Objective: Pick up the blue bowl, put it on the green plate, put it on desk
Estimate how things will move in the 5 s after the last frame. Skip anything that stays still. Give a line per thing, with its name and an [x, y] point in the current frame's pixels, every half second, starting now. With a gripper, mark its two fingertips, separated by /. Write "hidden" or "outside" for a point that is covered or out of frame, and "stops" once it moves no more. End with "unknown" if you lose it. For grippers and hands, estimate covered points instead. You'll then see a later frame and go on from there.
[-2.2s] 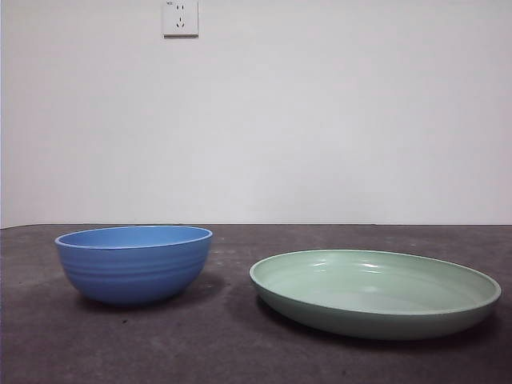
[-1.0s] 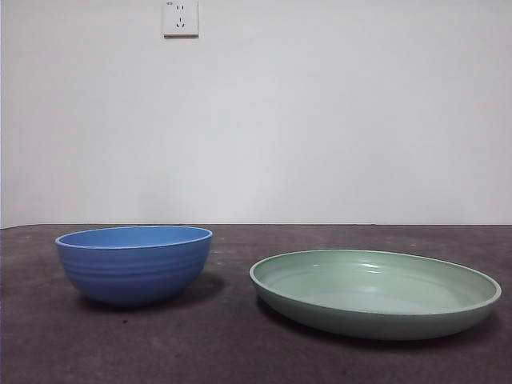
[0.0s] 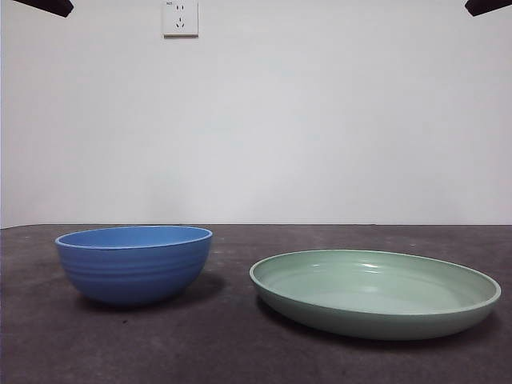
blue bowl: [134, 265] [134, 265] [134, 265] [134, 265] [134, 265] [134, 265] [134, 265] [131, 254] [174, 181] [258, 170] [327, 218]
left gripper: [67, 15]/[73, 8] [46, 42]/[96, 0] [44, 66]/[99, 14] [40, 145]/[107, 86] [43, 234]/[118, 190] [52, 263]/[116, 235] [66, 264]/[97, 251] [73, 246]/[88, 240] [118, 174]/[129, 170] [199, 166]/[209, 161] [263, 209]/[273, 204]
right gripper: [466, 6]/[472, 15] [508, 52]/[510, 59] [509, 54]/[510, 61] [509, 54]/[510, 61] [509, 54]/[510, 61] [509, 54]/[510, 61] [509, 54]/[510, 61] [509, 54]/[510, 61] outside outside outside

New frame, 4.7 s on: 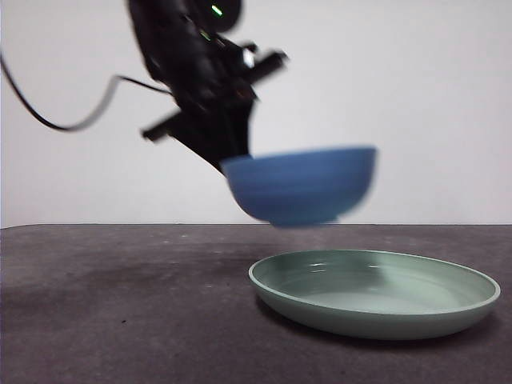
blue bowl: [300, 186] [344, 238] [358, 262] [356, 265] stops
left gripper: [238, 182]/[248, 178] [279, 226]/[288, 221] [283, 242]/[325, 233] [256, 191]/[324, 168] outside outside outside outside outside outside outside
right gripper: outside outside outside outside outside outside outside outside [489, 188]/[510, 209] [455, 258]/[509, 278] [444, 270]/[475, 277]

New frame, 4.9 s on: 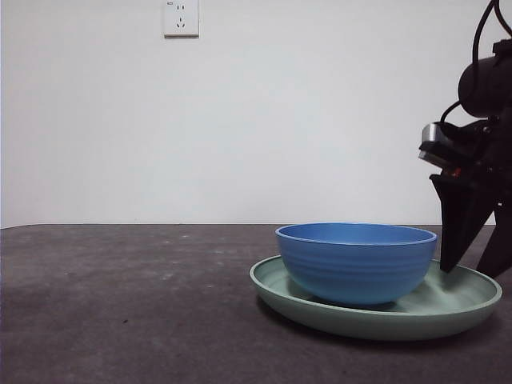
blue bowl: [356, 265] [332, 246] [263, 205] [227, 238] [217, 262] stops
green plate: [375, 294] [352, 275] [276, 233] [237, 267] [226, 290] stops
right gripper: [446, 271]/[478, 279] [432, 261]/[446, 264] [360, 228]/[370, 230] [322, 252]/[343, 257] [326, 189]/[378, 200] [392, 71]/[464, 58] outside outside outside outside outside

